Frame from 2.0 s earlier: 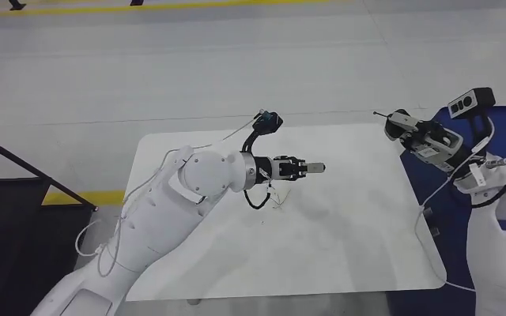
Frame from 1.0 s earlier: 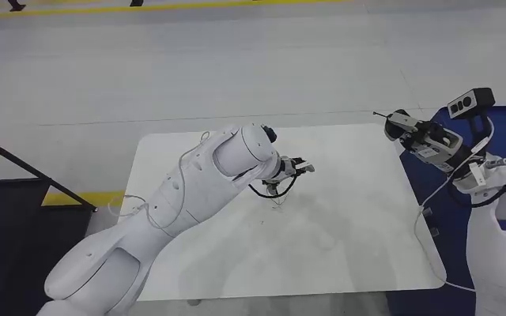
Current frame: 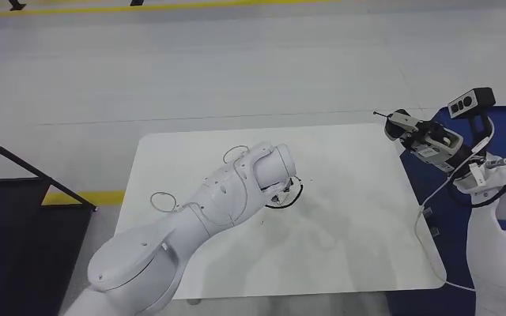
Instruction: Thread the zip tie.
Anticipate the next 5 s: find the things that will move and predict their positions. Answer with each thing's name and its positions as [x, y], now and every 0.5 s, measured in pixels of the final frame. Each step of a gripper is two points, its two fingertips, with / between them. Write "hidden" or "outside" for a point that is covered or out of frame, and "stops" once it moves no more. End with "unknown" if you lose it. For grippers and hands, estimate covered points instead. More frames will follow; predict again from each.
robot's left gripper: [276, 193]/[286, 189] [268, 192]/[279, 188] [259, 193]/[270, 188] [260, 197]/[268, 193] [265, 198]/[267, 197] [270, 189]/[270, 189] [264, 193]/[271, 189] [263, 195]/[268, 192] [268, 192]/[268, 192] [276, 186]/[276, 186] [291, 172]/[292, 172]

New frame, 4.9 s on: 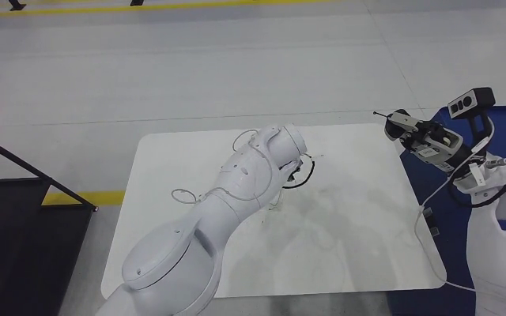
black zip tie: [394, 119] [408, 127] [413, 135] [410, 142] [399, 149] [389, 154] stops
black zip tie: hidden [325, 140] [332, 133] [344, 122] [346, 120] [359, 130] [364, 135] stops
robot's left gripper: [291, 172]/[291, 172] [323, 134]/[324, 134] [338, 116]/[339, 115] [338, 112]/[338, 111] [344, 115]/[344, 114] [358, 124]/[358, 124] [362, 130]/[363, 130] stops
robot's right gripper: [388, 115]/[388, 115] [405, 129]/[404, 130] [395, 140]/[395, 140] [404, 140]/[404, 140] [393, 147]/[393, 147] [383, 151]/[383, 152] stops

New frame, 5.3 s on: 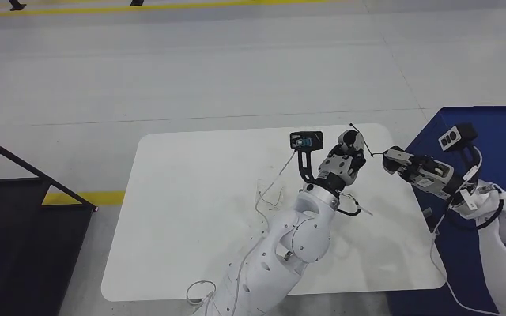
black zip tie: [390, 156] [390, 156] [390, 155] [400, 149] [390, 161] [389, 158] [388, 158] [397, 148] [408, 135] [406, 135] [416, 130]
black zip tie: [364, 138] [370, 146] [372, 141] [384, 131] [372, 140] [372, 139] [372, 140] [376, 146] [382, 153] [383, 157] [382, 143]
robot's left gripper: [362, 132]/[362, 132] [371, 140]/[371, 140] [351, 137]/[380, 138] [309, 124]/[367, 138] [319, 132]/[384, 163] [339, 141]/[384, 166] [357, 147]/[377, 159] [369, 153]/[369, 153] [375, 163]/[375, 163] [378, 168]/[378, 168] [334, 141]/[379, 166]
robot's right gripper: [383, 152]/[383, 152] [384, 152]/[383, 152] [381, 155]/[381, 156] [399, 139]/[399, 139] [379, 159]/[379, 160] [381, 153]/[381, 154] [380, 154]/[380, 154] [379, 154]/[379, 155] [402, 131]/[401, 131] [400, 130]/[400, 131] [410, 127]/[409, 127]

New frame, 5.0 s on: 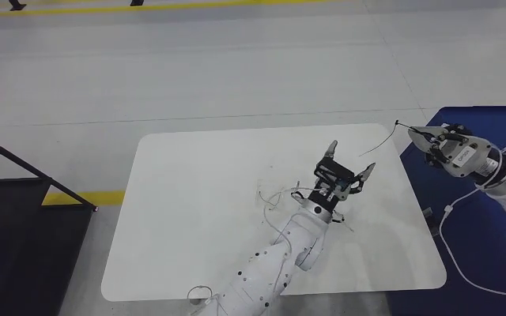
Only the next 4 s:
black zip tie: [416, 130] [408, 133] [356, 182] [348, 149] [322, 164] [298, 178] [288, 188] [278, 197] [272, 203]
black zip tie: [382, 143] [373, 143] [318, 209] [308, 175] [299, 185] [290, 193] [284, 195] [277, 198] [273, 199]
robot's left gripper: [334, 141]/[379, 166] [254, 123]/[308, 137] [255, 133]/[306, 148] stops
robot's right gripper: [410, 127]/[409, 127] [401, 128]/[401, 129] [348, 178]/[348, 179] [337, 146]/[337, 147] [324, 167]/[324, 168] [292, 175]/[292, 176] [271, 169]/[272, 171] [297, 108]/[295, 154] [397, 78]/[349, 118]

